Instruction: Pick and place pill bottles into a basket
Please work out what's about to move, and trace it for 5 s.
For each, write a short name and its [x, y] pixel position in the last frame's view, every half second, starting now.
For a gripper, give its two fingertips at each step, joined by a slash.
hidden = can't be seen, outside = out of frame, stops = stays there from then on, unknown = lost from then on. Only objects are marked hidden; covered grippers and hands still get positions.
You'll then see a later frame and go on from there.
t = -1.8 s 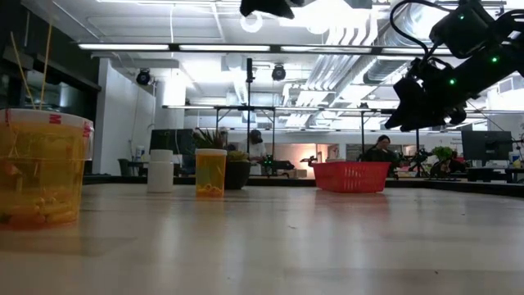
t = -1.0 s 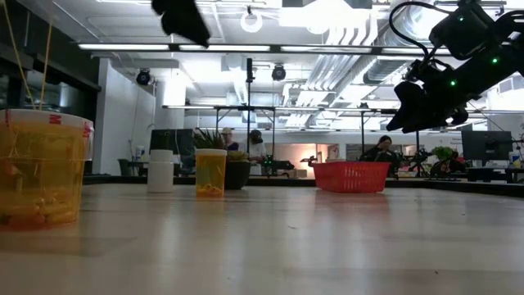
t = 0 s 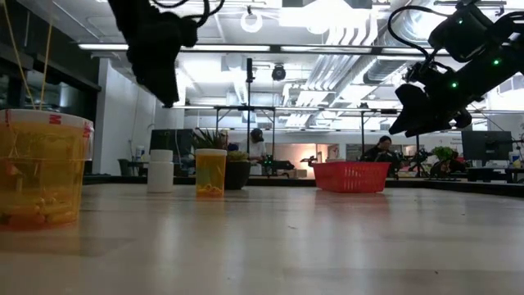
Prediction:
white pill bottle: [161, 171] [161, 171] [163, 171] [164, 171] [165, 171] [165, 171] [166, 171] [170, 171] [174, 171] [176, 171] [192, 156]
robot's left gripper: [171, 107]/[178, 102] [168, 131]/[165, 133] [163, 149]/[163, 155] [166, 148]/[168, 153] [160, 154]/[161, 162] [165, 162]/[172, 167] [161, 166]/[168, 170] [171, 163]/[177, 164] [176, 160]/[182, 161] [178, 160]/[182, 160] [187, 153]/[192, 151]
robot's right gripper: [391, 133]/[405, 135] [396, 140]/[410, 141] stops

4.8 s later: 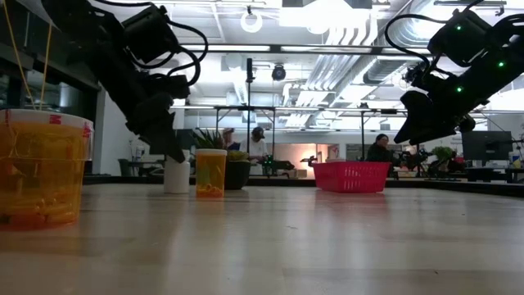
white pill bottle: [177, 171] [214, 134] [260, 106] [317, 113] [342, 130] [344, 143] [346, 158] [346, 172] stops
robot's left gripper: [179, 160]/[183, 160] [211, 125]/[218, 120] [254, 97]/[263, 91] [319, 100]/[329, 95] [337, 126]/[348, 124] [337, 132]/[348, 131] [339, 147]/[349, 147] [338, 146]/[351, 146] [324, 122]/[337, 116] [263, 101]/[270, 94] [164, 67]/[168, 53]

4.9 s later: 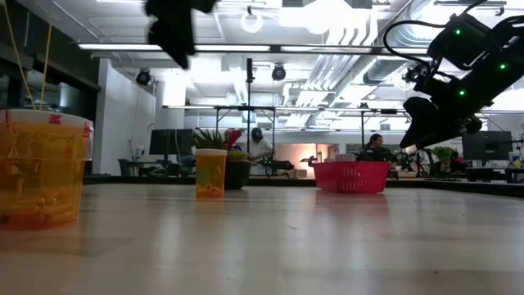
amber pill bottle with white cap: hidden hidden hidden hidden hidden hidden hidden hidden [70, 151] [108, 128] [178, 97]
robot's left gripper: [187, 72]/[194, 58] [98, 84]/[83, 64] [63, 121]/[35, 113] [77, 138]/[47, 138] [79, 156]/[45, 157] [83, 157]/[51, 158] [80, 158]/[55, 158] [78, 158]/[56, 158] [80, 151]/[58, 147] [117, 125]/[107, 116] [182, 87]/[181, 74]

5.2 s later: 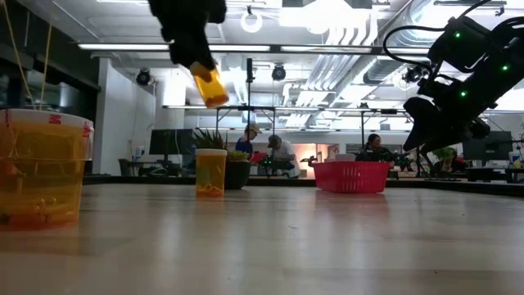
amber pill bottle with white cap: [209, 84] [257, 87] [277, 82] [279, 81] [275, 82] [276, 87] [282, 169] [287, 177] stops
robot's left gripper: [209, 82]/[211, 69] [257, 89]/[262, 76] [277, 78]/[284, 64] [276, 80]/[284, 66] [275, 80]/[283, 67] [276, 79]/[284, 66] [278, 76]/[283, 67] [262, 86]/[266, 78] [224, 96]/[228, 86] [221, 62]/[229, 50] [205, 18]/[215, 3]
robot's right gripper: [406, 150]/[422, 152] [365, 97]/[371, 110] [349, 74]/[346, 87] [304, 72]/[305, 86] [281, 79]/[283, 93] [273, 83]/[276, 95] [271, 80]/[275, 94] [282, 108]/[292, 118] [288, 101]/[298, 110] [300, 133]/[293, 128] [300, 154]/[282, 145]

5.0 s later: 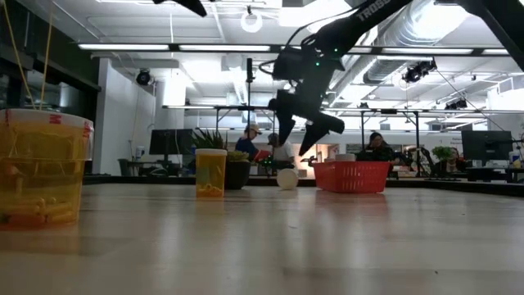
white pill bottle: [346, 172] [346, 172] [347, 172] [347, 172] [347, 172] [348, 172] [351, 170] [355, 172] [360, 179] stops
robot's right gripper: [300, 154]/[282, 145] [302, 169]/[280, 160] [299, 178]/[277, 168] [299, 181]/[277, 172] [300, 182]/[278, 173] [301, 182]/[284, 176] [305, 184]/[289, 180] [296, 183]/[279, 179] [301, 190]/[285, 187] [295, 190]/[284, 187] [293, 184]/[284, 182]

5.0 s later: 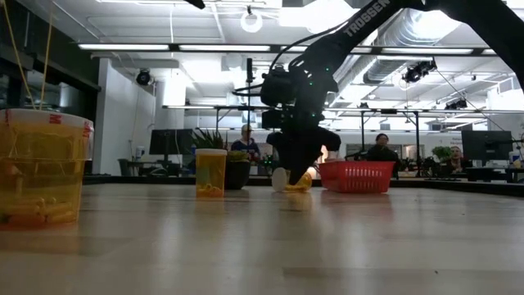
amber pill bottle with white cap: [292, 180] [289, 176] [281, 166] [282, 145] [292, 112] [318, 100] [335, 106] [335, 124] [336, 131] [344, 142] [352, 152]
robot's right gripper: [293, 184]/[284, 182] [290, 182]/[285, 181] [274, 161]/[273, 164] [270, 148]/[271, 156] [283, 107]/[285, 117] [305, 88]/[306, 99] [326, 99]/[328, 109] [320, 113]/[324, 121] [328, 129]/[333, 136] [340, 148]/[347, 151] [346, 153]/[354, 154]

